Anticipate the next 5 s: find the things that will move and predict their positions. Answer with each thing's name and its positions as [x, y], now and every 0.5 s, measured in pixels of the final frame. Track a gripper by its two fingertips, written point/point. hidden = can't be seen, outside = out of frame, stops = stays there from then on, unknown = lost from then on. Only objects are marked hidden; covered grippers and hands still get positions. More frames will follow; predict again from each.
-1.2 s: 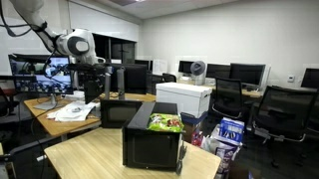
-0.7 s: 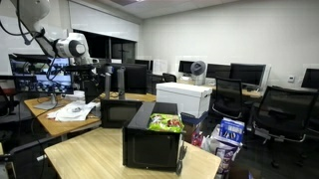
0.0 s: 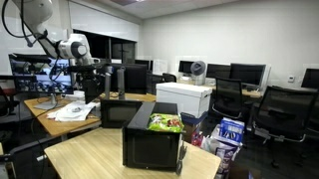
black microwave door: [121, 114] [121, 114] [121, 114] [121, 114] [121, 114] [121, 114] [121, 114] [120, 116] [119, 118] [122, 122] [130, 127]
gripper: [98, 88]/[85, 88] [97, 84]/[85, 85] [112, 84]/[101, 85] [113, 86]/[102, 87] [109, 87]/[102, 88] [106, 92]/[104, 92] [105, 96]/[105, 96] [110, 101]/[109, 101] [117, 101]/[117, 101] [120, 112]/[120, 112] [132, 111]/[132, 111]

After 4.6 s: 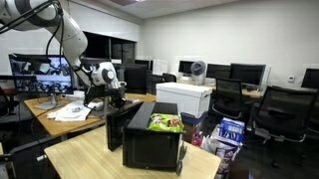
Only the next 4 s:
black microwave door: [124, 123] [131, 127] [133, 129] stops
gripper: [122, 113]/[121, 113] [134, 110]/[133, 110] [134, 110]/[134, 110] [136, 111]/[136, 111] [123, 105]/[120, 105] [112, 92]/[101, 92] [118, 90]/[104, 87] [110, 89]/[95, 88] [105, 88]/[91, 88]

